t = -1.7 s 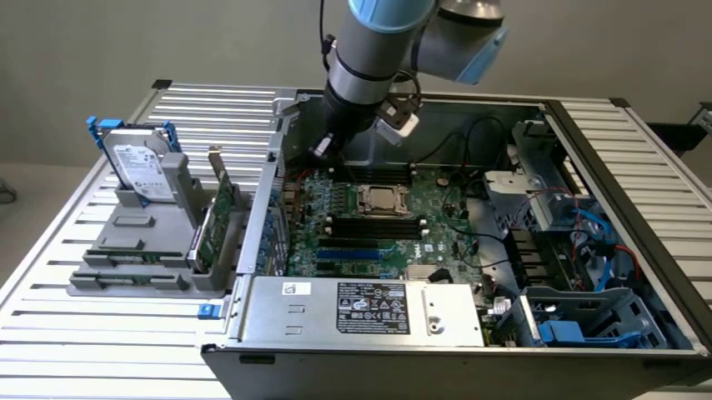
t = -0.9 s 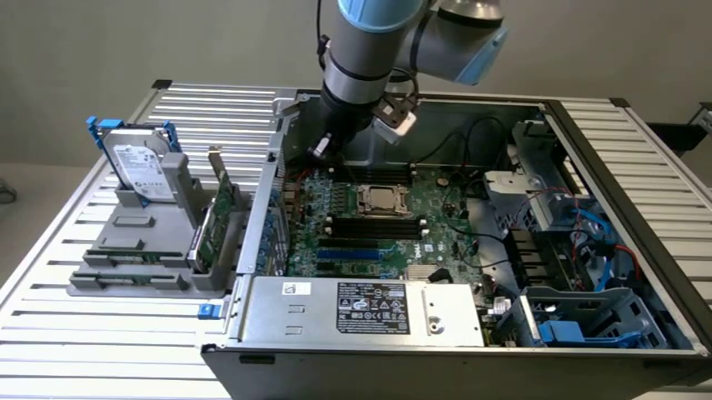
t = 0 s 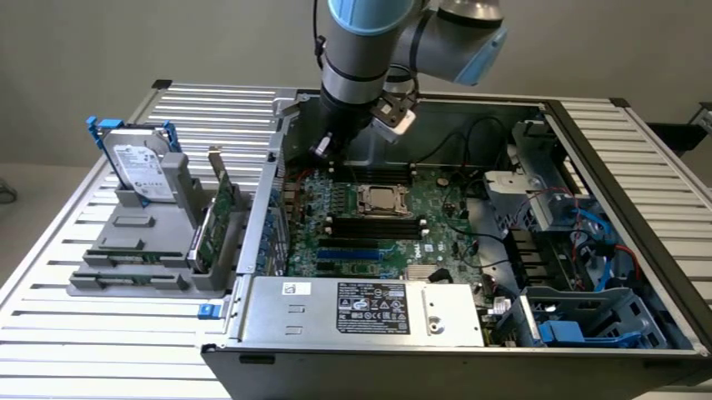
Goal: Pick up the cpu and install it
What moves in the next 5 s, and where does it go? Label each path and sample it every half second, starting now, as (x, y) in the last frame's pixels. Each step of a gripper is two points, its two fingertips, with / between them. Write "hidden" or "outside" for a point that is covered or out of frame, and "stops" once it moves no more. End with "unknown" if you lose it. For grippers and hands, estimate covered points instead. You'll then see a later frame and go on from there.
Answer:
metal CPU socket lever: (353, 174) (354, 174) (356, 173) (358, 173) (359, 173) (366, 175) (370, 176) stops
gripper: (336, 158)/(337, 158) (340, 158)/(340, 158) (344, 158)/(344, 158) (348, 158)/(348, 158) (352, 158)/(352, 158) (356, 158)/(356, 158) (358, 159)/(358, 159) (359, 163)/(359, 163) (359, 167)/(359, 166) (359, 170)/(359, 170) (360, 173)/(360, 173)

